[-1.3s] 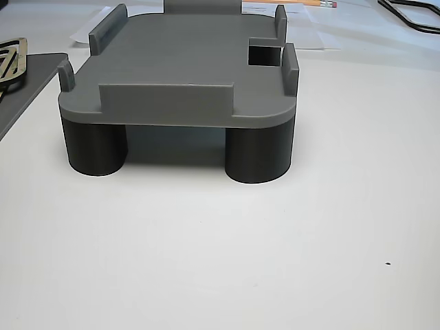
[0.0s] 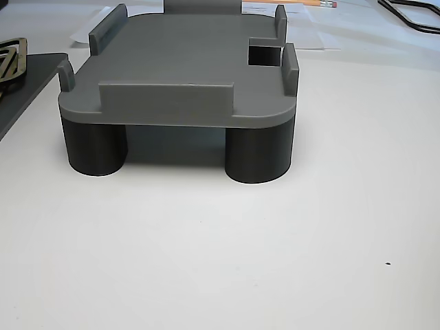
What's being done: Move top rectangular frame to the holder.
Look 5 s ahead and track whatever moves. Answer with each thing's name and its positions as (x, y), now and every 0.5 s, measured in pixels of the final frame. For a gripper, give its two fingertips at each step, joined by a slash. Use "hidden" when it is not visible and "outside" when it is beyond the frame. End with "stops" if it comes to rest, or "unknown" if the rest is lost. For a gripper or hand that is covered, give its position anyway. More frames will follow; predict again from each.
black rectangular frame with tan tape: (8, 62) (8, 62) (8, 62) (8, 62) (8, 62) (8, 62) (8, 62) (11, 51) (17, 22) (42, 8) (80, 2)

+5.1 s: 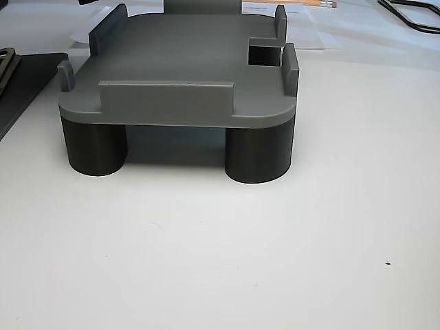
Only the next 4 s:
black rectangular frame with tan tape: (88, 1) (137, 14) (185, 27) (192, 37) (189, 46) (186, 54) stops
black robot gripper: outside outside (89, 54)/(105, 52) (78, 52)/(107, 52) (64, 50)/(109, 52) (53, 49)/(110, 52) outside outside outside

